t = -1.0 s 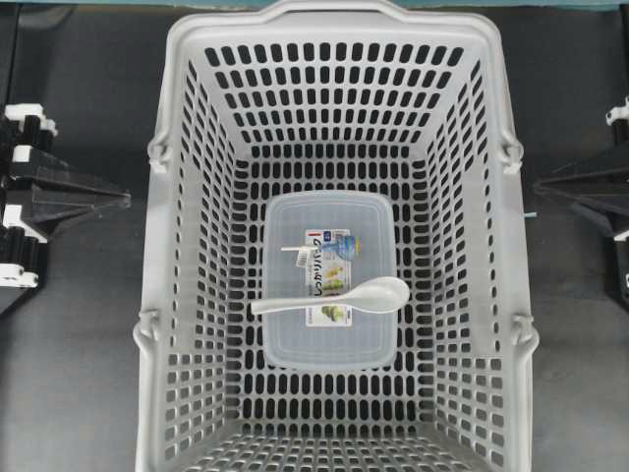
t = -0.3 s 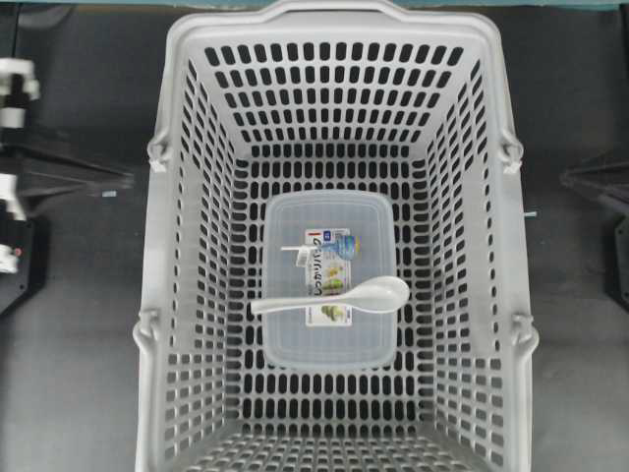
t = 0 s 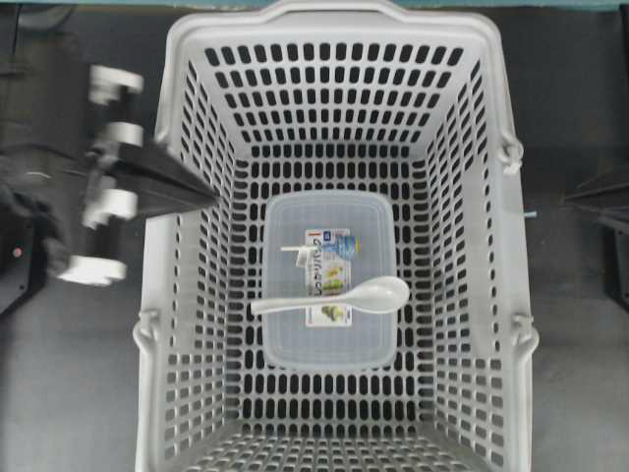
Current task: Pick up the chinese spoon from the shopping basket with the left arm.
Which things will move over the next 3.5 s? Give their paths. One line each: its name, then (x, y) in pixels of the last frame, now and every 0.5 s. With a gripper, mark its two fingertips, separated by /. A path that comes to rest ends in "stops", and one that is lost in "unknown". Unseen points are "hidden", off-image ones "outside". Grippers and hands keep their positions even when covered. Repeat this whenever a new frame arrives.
white chinese spoon: (339, 298) (339, 298) (339, 298) (339, 298) (339, 298) (339, 297) (337, 285) (335, 274)
robot's left gripper: (228, 200)/(227, 207) (300, 241)/(299, 251) (323, 251)/(318, 320) (334, 272)/(330, 338) (327, 285)/(327, 321) (341, 289)/(341, 305) (342, 261)/(343, 280) (336, 258)/(337, 277)
robot's right gripper: (597, 200)/(595, 184) (601, 236)/(591, 151) (601, 235)/(591, 150) (602, 235)/(592, 149) (604, 233)/(593, 147) (608, 232)/(598, 145) (614, 231)/(603, 144) (615, 231)/(604, 144)

